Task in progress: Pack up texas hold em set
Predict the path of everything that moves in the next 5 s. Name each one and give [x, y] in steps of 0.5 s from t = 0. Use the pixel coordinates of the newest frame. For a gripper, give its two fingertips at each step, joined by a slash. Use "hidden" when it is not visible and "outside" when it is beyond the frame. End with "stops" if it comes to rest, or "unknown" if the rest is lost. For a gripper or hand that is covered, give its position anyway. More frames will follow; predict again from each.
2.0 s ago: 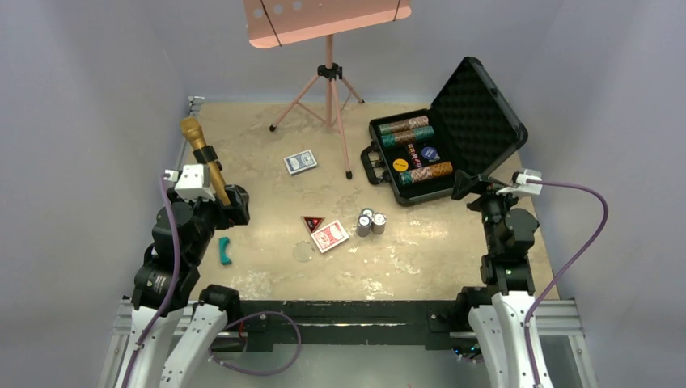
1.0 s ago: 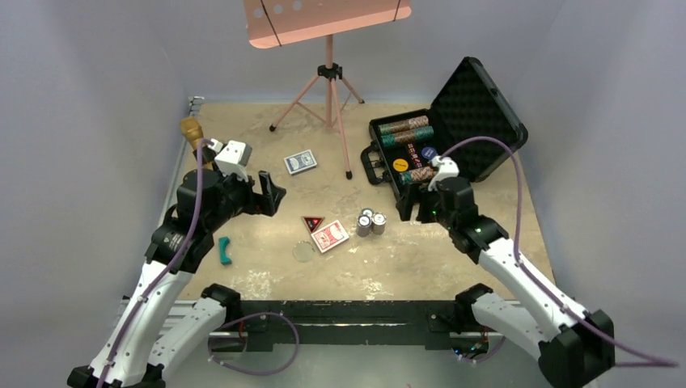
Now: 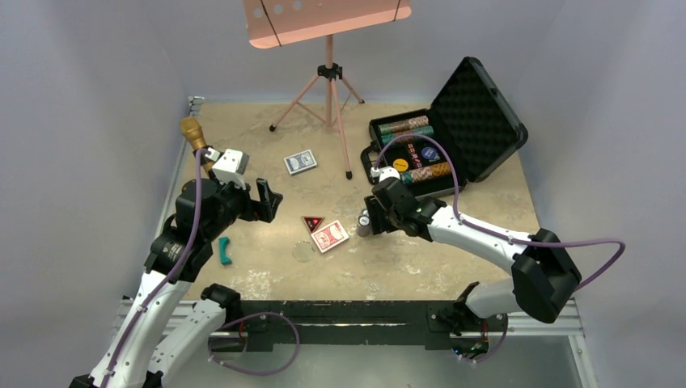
robot's right gripper: [373, 224]/[391, 218] [371, 223]/[387, 218] [373, 223]/[385, 219] [394, 189]/[407, 185] [410, 181]/[420, 174] [409, 184]/[418, 177] [409, 191]/[423, 179] [397, 183]/[419, 170] [402, 186]/[424, 178] [420, 188]/[443, 183] [438, 183]/[461, 179]

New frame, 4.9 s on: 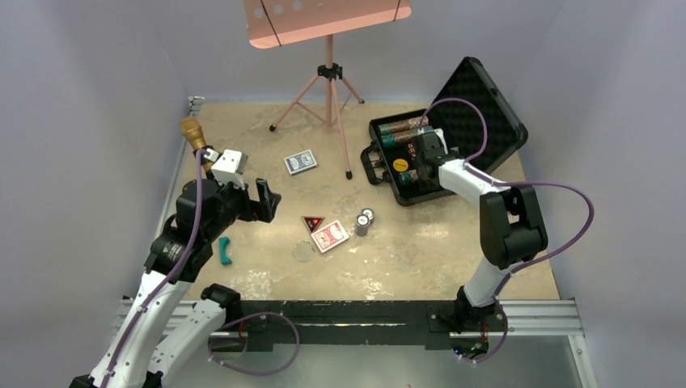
robot's right gripper: [436, 184]/[459, 179] [439, 183]/[462, 178] [428, 161]/[454, 160] [368, 210]/[389, 204] [355, 229]/[375, 222] [353, 227]/[372, 219] [355, 225]/[366, 220] [362, 205]/[373, 199] [410, 179]/[421, 174] [411, 181]/[421, 175] [416, 186]/[425, 180]

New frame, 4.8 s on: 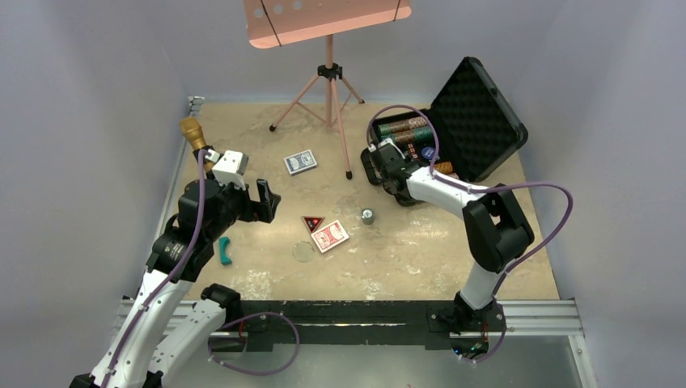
purple chip stack: hidden hidden [412, 190] hidden hidden hidden [422, 187] hidden [427, 185] stops
robot's right gripper: [413, 185]/[422, 179] [412, 188]/[427, 178] [401, 181]/[422, 171] [403, 188]/[424, 180] [410, 190]/[430, 182] [417, 189]/[438, 182] [418, 174]/[444, 169] [372, 192]/[397, 188] [356, 215]/[379, 211] [358, 222]/[378, 218] [360, 218]/[371, 216]

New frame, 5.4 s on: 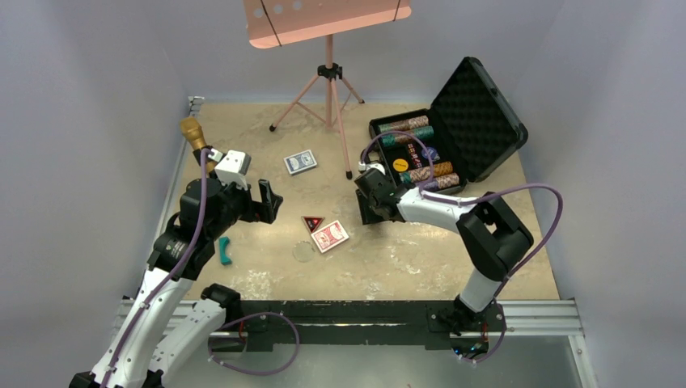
robot's right gripper: [366, 217]/[378, 215] [392, 194]/[403, 189] [412, 185]/[422, 179] [404, 193]/[421, 181] [402, 180]/[422, 176] [404, 181]/[422, 182] [404, 186]/[419, 187] [404, 186]/[415, 187] [405, 186]/[414, 186] [403, 186]/[413, 184] [408, 188]/[418, 186]

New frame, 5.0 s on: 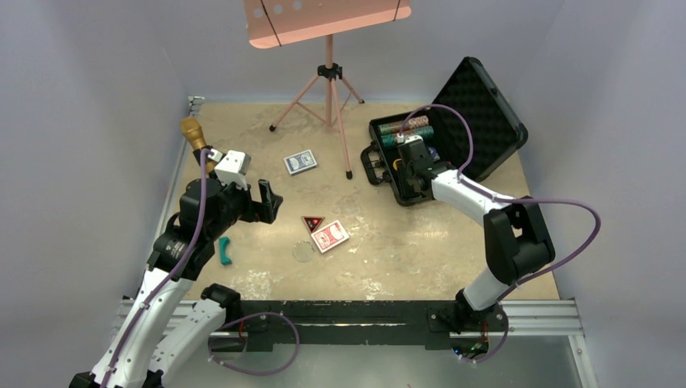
robot's left gripper: [250, 190]/[281, 197] [250, 190]/[281, 197] [250, 190]/[281, 197] [262, 194]/[291, 203] [286, 208]/[312, 219] [309, 227]/[331, 239] [316, 230]/[336, 247] [313, 228]/[334, 245] [318, 237]/[335, 254] [319, 234]/[334, 249] [328, 224]/[339, 244]
robot's right gripper: [408, 188]/[418, 186] [404, 191]/[419, 188] [400, 184]/[416, 180] [391, 183]/[406, 178] [378, 205]/[391, 202] [367, 208]/[380, 205] [370, 208]/[383, 204] [371, 210]/[383, 207] [371, 211]/[384, 207] [372, 211]/[387, 208] [365, 221]/[375, 218]

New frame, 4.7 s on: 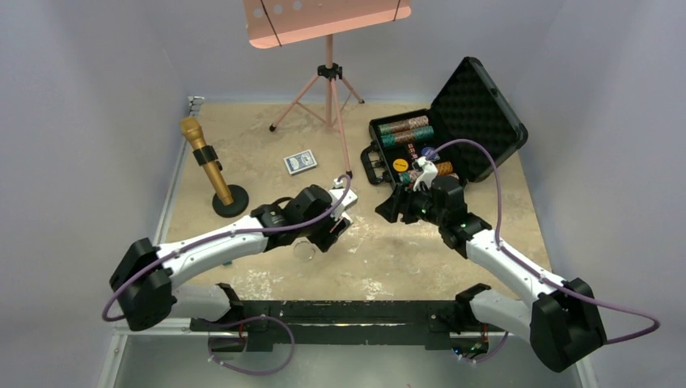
red card deck: [332, 228] [345, 234] [365, 209] [386, 184] [411, 157] [435, 142] [434, 146] [432, 150] stops
robot's left gripper: [321, 223]/[335, 239] [329, 228]/[339, 249] [332, 233]/[341, 255] [318, 209]/[336, 237] [280, 186]/[309, 203] stops
robot's right gripper: [375, 209]/[389, 207] [359, 225]/[367, 221] [348, 233]/[352, 232] [365, 206]/[367, 206] [422, 156]/[424, 157] [441, 142]/[443, 145] [440, 146]/[441, 149] [435, 146]/[436, 148] [432, 150]/[433, 153] [431, 147]/[432, 153] [431, 142]/[436, 158]

